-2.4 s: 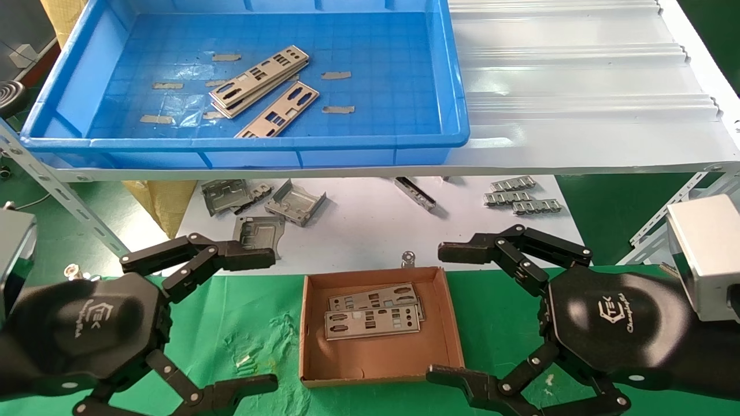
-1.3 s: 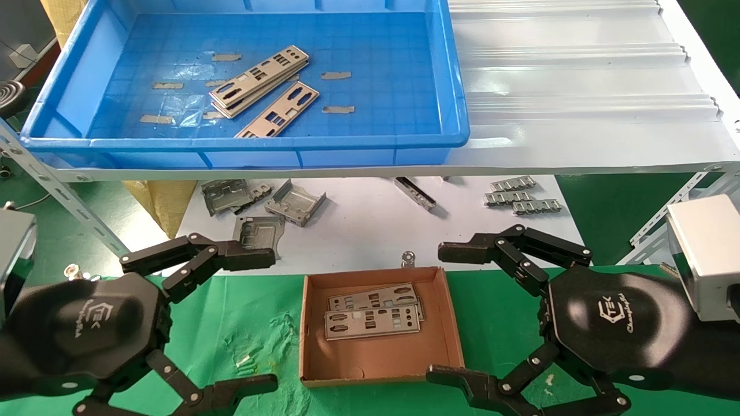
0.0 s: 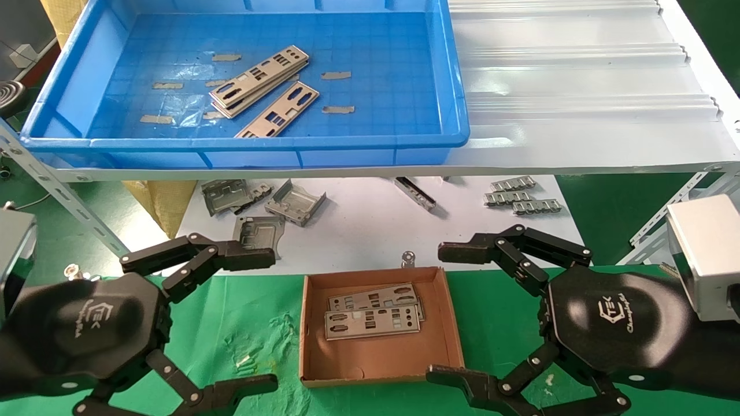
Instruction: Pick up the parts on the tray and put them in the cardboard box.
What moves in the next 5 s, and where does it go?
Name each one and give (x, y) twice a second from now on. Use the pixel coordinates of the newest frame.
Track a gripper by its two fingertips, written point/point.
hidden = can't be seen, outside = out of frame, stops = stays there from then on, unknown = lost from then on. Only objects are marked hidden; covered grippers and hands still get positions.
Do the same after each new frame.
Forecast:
robot's left gripper: (261, 365)/(261, 264) (261, 365)/(261, 264) (261, 365)/(261, 264) (261, 365)/(261, 264) (261, 365)/(261, 264) (261, 365)/(261, 264) (261, 365)/(261, 264) (261, 365)/(261, 264) (261, 365)/(261, 263) (276, 259)/(265, 174) (287, 96)/(259, 45)
robot's right gripper: (434, 378)/(439, 254) (434, 378)/(439, 254) (434, 378)/(439, 254) (434, 378)/(439, 254) (434, 378)/(439, 254) (432, 375)/(437, 255) (423, 357)/(428, 266) (414, 328)/(417, 287) (412, 311)/(413, 302) stops

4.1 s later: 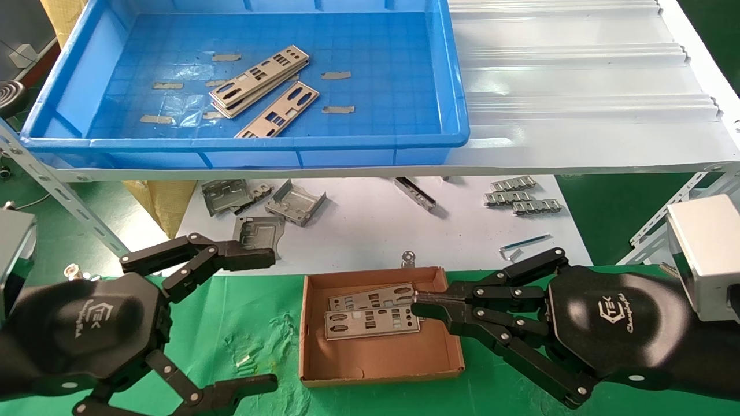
metal I/O shield plate: (260, 76) (260, 76) (260, 76) (260, 76) (260, 76) (261, 76) (261, 75) (259, 66) (257, 58) (265, 31) (303, 91)
metal I/O shield plate: (275, 116) (275, 116) (275, 116) (275, 116) (275, 116) (275, 116) (278, 116) (291, 112) (304, 108) stops
robot's left gripper: (262, 362)/(262, 261) (279, 212)/(263, 134) (290, 91)/(263, 45) (294, 77)/(263, 40) (285, 62)/(249, 32) (292, 70)/(256, 40) (294, 68)/(261, 42) (294, 66)/(271, 49) (286, 42)/(271, 31) (291, 8)/outside (334, 56)/(324, 36)
robot's right gripper: (412, 310)/(413, 303) (412, 310)/(413, 304) (412, 310)/(413, 304) (412, 310)/(413, 303) (413, 318)/(414, 296) (417, 344)/(422, 275) (429, 369)/(434, 259) (434, 378)/(438, 254) stops

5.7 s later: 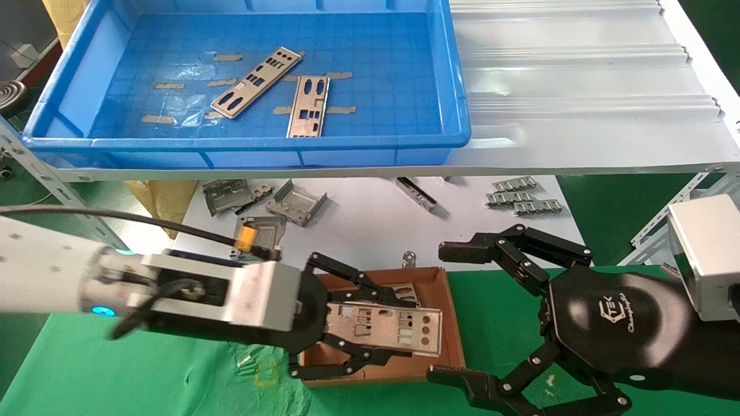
metal I/O shield plate: (376, 327) (377, 306) (372, 304) stops
robot's left gripper: (381, 284)/(379, 259) (397, 310)/(394, 291) (399, 311)/(396, 292) (407, 312)/(402, 284) (410, 326)/(397, 278) (399, 319)/(383, 264) (365, 298)/(350, 241) (326, 293)/(313, 229) (287, 317)/(279, 237) (259, 371)/(260, 267) (259, 369)/(260, 266)

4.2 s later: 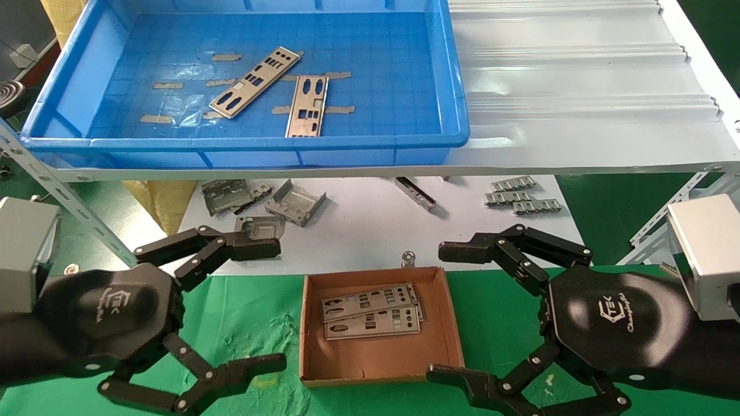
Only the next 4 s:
robot's left gripper: (272, 340)/(268, 249) (257, 376)/(259, 269) (260, 367)/(260, 265) stops

